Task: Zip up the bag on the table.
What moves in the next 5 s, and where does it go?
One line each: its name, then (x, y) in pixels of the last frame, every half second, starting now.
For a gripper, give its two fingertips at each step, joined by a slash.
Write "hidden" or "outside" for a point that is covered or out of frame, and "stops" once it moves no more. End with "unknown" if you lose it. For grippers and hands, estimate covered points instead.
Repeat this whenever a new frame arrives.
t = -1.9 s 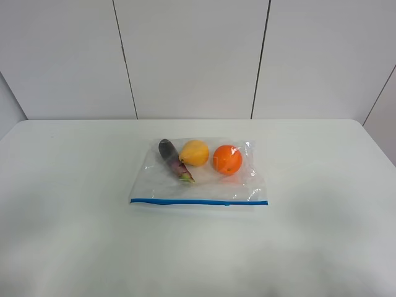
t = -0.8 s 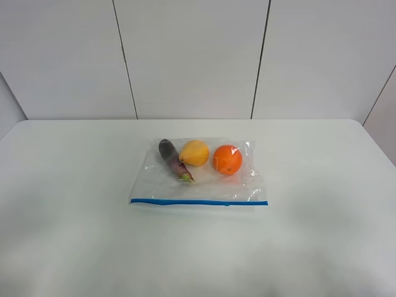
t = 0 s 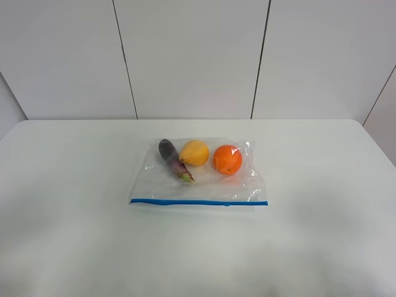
right gripper: outside outside outside (325, 143)/(364, 158) (298, 167)/(332, 183) (270, 174)/(296, 193) (260, 181)/(280, 200) (252, 185)/(269, 205) (252, 186)/(268, 205) (253, 186)/(268, 204) (246, 189)/(259, 205)

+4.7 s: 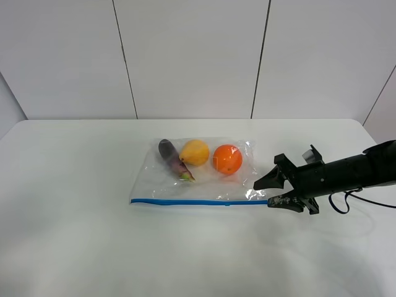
yellow pear: (195, 153) (195, 153) (195, 153) (195, 153) (196, 154) (197, 156) (200, 162) stops
orange: (227, 160) (227, 160) (227, 160) (227, 160) (225, 161) (224, 163) (227, 171) (228, 173) stops
left gripper: outside outside outside outside outside outside outside outside (25, 155)/(24, 152) (74, 159)/(72, 156) (82, 157)/(79, 154)
right gripper: (254, 186)/(268, 203) (242, 191)/(254, 206) (231, 195)/(242, 209) (232, 196)/(238, 204) (231, 190)/(233, 194) (227, 175)/(228, 180) (228, 170)/(228, 175) stops

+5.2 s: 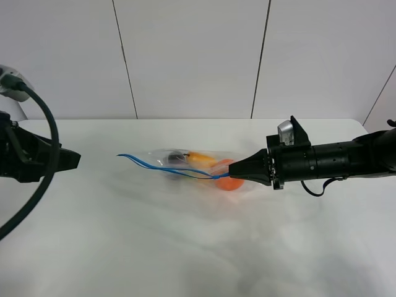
left gripper: (79, 161)/(77, 158) (58, 161)/(56, 157) (87, 177)/(80, 171) (119, 207)/(103, 183) (128, 211)/(113, 184) (146, 199)/(131, 174) (175, 186)/(164, 170) (206, 176)/(199, 167) (220, 175)/(212, 167) (221, 171)/(214, 165) (217, 168)/(214, 164)
right gripper: (229, 170)/(230, 174) (229, 170)/(230, 174) (229, 170)/(230, 174) (229, 170)/(230, 174) (229, 170)/(230, 174) (229, 170)/(230, 174) (229, 168)/(229, 173) (229, 167)/(229, 171) (228, 163)/(229, 167) (228, 160)/(228, 164) (228, 159)/(228, 164)

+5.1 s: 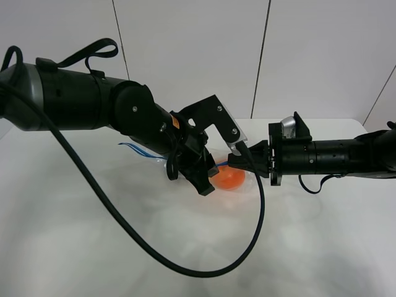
left gripper: (216, 167)/(213, 164) (218, 166)/(215, 163) (219, 166)/(217, 163) (220, 165)/(218, 162) (219, 164)/(217, 162) (206, 162)/(204, 159) (183, 154)/(182, 151) (157, 148)/(155, 145) (138, 143)/(136, 140) (133, 143)/(131, 140) (129, 142)/(127, 139)

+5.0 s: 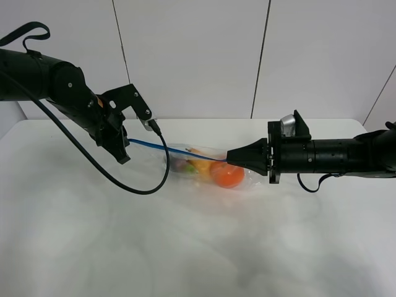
left gripper: (129, 142)/(127, 139) (125, 141)/(123, 137) (128, 141)/(125, 132) (88, 139)/(92, 125) (49, 137)/(60, 118) outside outside outside outside outside outside
right gripper: (226, 156)/(226, 160) (227, 158)/(227, 163) (227, 161)/(228, 166) (227, 163)/(228, 168) (228, 165)/(228, 169) (228, 166)/(229, 171) (229, 167)/(229, 172) stops

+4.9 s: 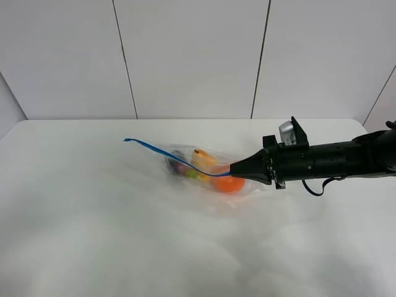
clear plastic bag with blue zipper: (202, 169) (202, 169) (202, 168) (201, 168) (202, 171) (210, 182) (221, 195) (222, 198) stops
purple eggplant: (181, 165) (181, 165) (181, 166) (182, 168) (181, 173) (185, 181) (191, 190) stops
yellow pear: (204, 165) (204, 165) (204, 164) (204, 163) (204, 166) (204, 170) (204, 173) stops
orange: (228, 177) (228, 177) (230, 176) (231, 174) (233, 172) (235, 169) (237, 166) stops
right gripper: (230, 169)/(231, 173) (230, 168)/(231, 173) (227, 155)/(234, 168) (225, 148)/(236, 168) (233, 166)/(250, 179) (255, 172)/(273, 179) (282, 164)/(294, 168) (296, 167)/(306, 171) (307, 169)/(316, 175) (331, 154)/(343, 156) (356, 131)/(376, 136)

